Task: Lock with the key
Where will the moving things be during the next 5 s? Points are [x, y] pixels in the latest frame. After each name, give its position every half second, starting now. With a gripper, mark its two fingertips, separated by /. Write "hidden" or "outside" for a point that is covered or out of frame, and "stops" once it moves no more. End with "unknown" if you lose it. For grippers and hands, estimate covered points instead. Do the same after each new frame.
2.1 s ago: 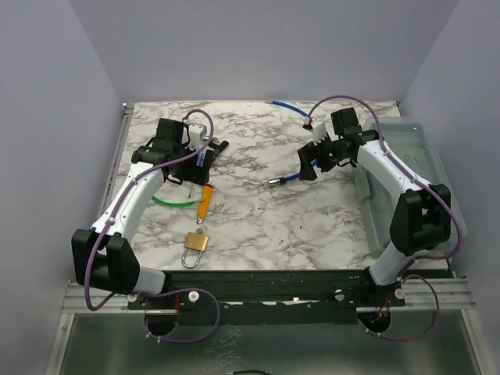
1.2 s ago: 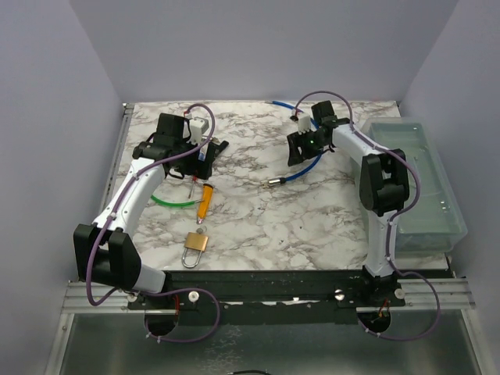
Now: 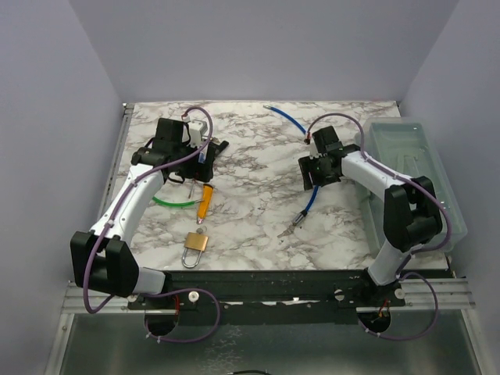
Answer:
blue cable lock: [295, 162] [295, 162] [295, 161] [295, 152] [296, 137] [294, 137] [285, 138] [276, 132] [277, 126] [274, 120] [275, 120]
small silver keys: [285, 231] [285, 231] [288, 229] [302, 215] [325, 191] [327, 190] [320, 193] [313, 182] [320, 168] [315, 152] [319, 153]
robot's left gripper: [188, 169]/[213, 175] [184, 163]/[210, 168] [183, 163]/[209, 168] [192, 143]/[216, 154] [210, 124]/[229, 142] [251, 98]/[262, 122] [272, 112]/[276, 120] [263, 105]/[264, 107] [259, 103]/[261, 105] [260, 98]/[261, 99] [260, 98]/[261, 99]
robot's right gripper: [305, 188]/[321, 184] [310, 184]/[324, 183] [321, 180]/[321, 180] [323, 145]/[323, 145] [334, 123]/[334, 123] [332, 117]/[333, 116] [326, 120]/[327, 119] [308, 143]/[325, 131] [309, 135]/[329, 122] [311, 130]/[328, 123] [311, 121]/[326, 114]

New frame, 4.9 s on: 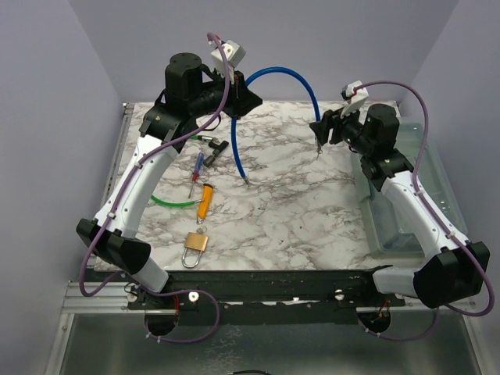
blue cable lock: [275, 120] [275, 121] [276, 124] [283, 125] [280, 107] [291, 107] [289, 111] stops
small silver keys: [319, 153] [319, 152] [319, 153] [325, 142] [322, 133] [320, 132] [315, 131] [313, 129] [313, 129] [313, 130] [308, 139]
robot's left gripper: [260, 98]/[262, 99] [260, 100]/[262, 101] [261, 102]/[262, 103] [250, 126]/[255, 131] [228, 132]/[243, 147] [217, 140]/[228, 154] [229, 147]/[239, 168] [238, 161]/[244, 177] [249, 171]/[253, 188] [252, 172]/[255, 185] [256, 171]/[258, 178]
robot's right gripper: [311, 123]/[327, 116] [312, 117]/[323, 112] [316, 113]/[318, 113] [322, 100]/[323, 99] [327, 85]/[329, 84] [325, 82]/[326, 81] [320, 84]/[322, 84] [320, 79]/[322, 79] stops

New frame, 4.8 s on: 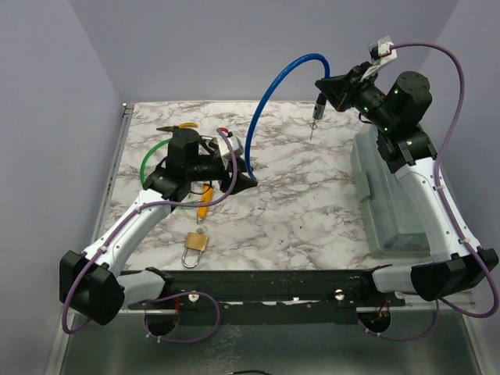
blue cable lock: [286, 111] [286, 108] [286, 104] [288, 102] [290, 99] [291, 98] [293, 99] [296, 102] [298, 105] [294, 106] [293, 105]
small silver keys: [312, 130] [303, 150] [293, 166] [292, 167] [291, 169] [290, 170] [292, 170] [292, 170] [291, 171] [289, 173] [288, 173]
robot's left gripper: [254, 170]/[258, 183] [258, 172]/[259, 174] [275, 148]/[275, 150] [285, 139]/[286, 141] [287, 136]/[288, 138] [288, 135]/[289, 137] [291, 140]/[292, 142] [295, 142]/[296, 144] [295, 144]/[296, 146] [292, 145]/[293, 148] [281, 137]/[292, 152]
robot's right gripper: [320, 80]/[322, 79] [321, 84]/[322, 83] [298, 117]/[298, 117] [293, 120]/[293, 120] [292, 121]/[293, 121] [292, 121]/[292, 121] [292, 122]/[292, 122] [293, 125]/[293, 126] stops

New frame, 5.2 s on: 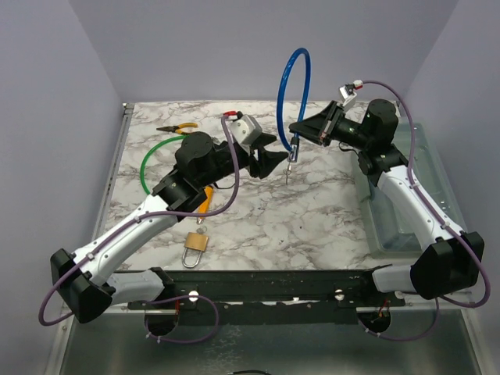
blue cable lock: [294, 104] [297, 91] [298, 88] [299, 86] [301, 84] [304, 85] [307, 85] [304, 85] [300, 85] [309, 86] [309, 83]
small silver keys: [288, 173] [285, 157] [285, 155] [286, 153] [286, 151] [287, 151] [288, 152] [287, 154] [289, 155] [288, 157] [290, 162]
robot's left gripper: [277, 138]/[288, 153] [277, 156]/[286, 164] [280, 152]/[288, 157] [281, 147]/[285, 150] [286, 147]/[286, 147] [290, 147]/[290, 147] [281, 145]/[289, 149] [283, 139]/[291, 142] [289, 145]/[291, 146] [290, 151]/[293, 152] [292, 153]/[292, 153]
robot's right gripper: [290, 127]/[291, 128] [293, 114]/[293, 115] [293, 112]/[294, 113] [293, 111]/[293, 112] [293, 107]/[293, 109] stops

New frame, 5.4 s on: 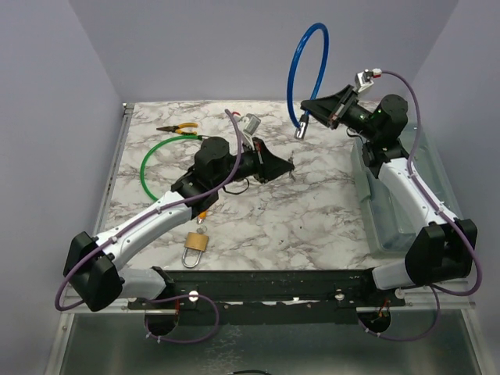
blue cable lock: [308, 80] [330, 73] [312, 87] [286, 107] [278, 112] [274, 115] [270, 117] stops
small silver keys: [291, 166] [288, 179] [262, 162] [231, 141] [226, 139] [225, 140] [226, 138] [244, 109] hidden hidden [271, 120]
robot's left gripper: [293, 165]/[293, 165] [290, 184]/[291, 184] [261, 159]/[261, 159] [231, 139]/[231, 139] [221, 135]/[222, 135] [221, 139]/[221, 138] [224, 137]/[224, 137] [243, 104]/[243, 104] [256, 104]/[256, 104] [266, 116]/[266, 116] [256, 105]/[268, 110]
robot's right gripper: [303, 103]/[303, 104] [316, 90]/[316, 91] [311, 110]/[311, 111] [298, 126]/[300, 126] [292, 128]/[293, 128] [291, 124]/[293, 124] [282, 109]/[298, 107] [290, 101]/[310, 92] [295, 132]/[313, 124] [294, 145]/[311, 138] [293, 144]/[309, 136]

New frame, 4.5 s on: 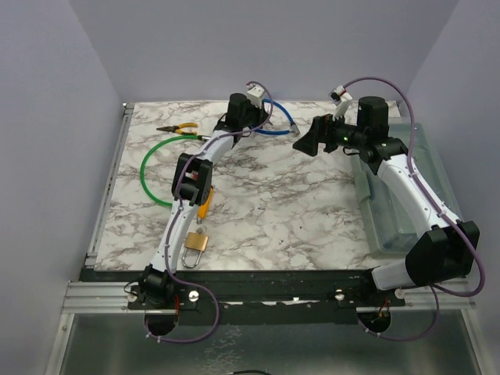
green cable lock: [176, 170] [176, 170] [176, 170] [176, 170] [176, 170] [175, 170] [178, 161] [195, 142] [223, 137] [249, 144] [252, 145]
robot's left gripper: [266, 115]/[266, 115] [257, 106]/[269, 112] [185, 79]/[204, 85] [143, 129]/[161, 132] [143, 147]/[154, 149] [147, 154]/[150, 155] [149, 148]/[150, 148] [166, 101]/[167, 102] [209, 85]/[209, 86] [244, 106]/[244, 107] [252, 107]/[252, 109]
robot's right gripper: [294, 145]/[311, 138] [293, 145]/[309, 137] [292, 148]/[307, 139] [290, 156]/[303, 146] [290, 158]/[303, 148] [289, 158]/[301, 149] [288, 153]/[300, 144] [289, 144]/[303, 134] [286, 119]/[300, 105] [263, 122]/[279, 106] [269, 126]/[280, 117]

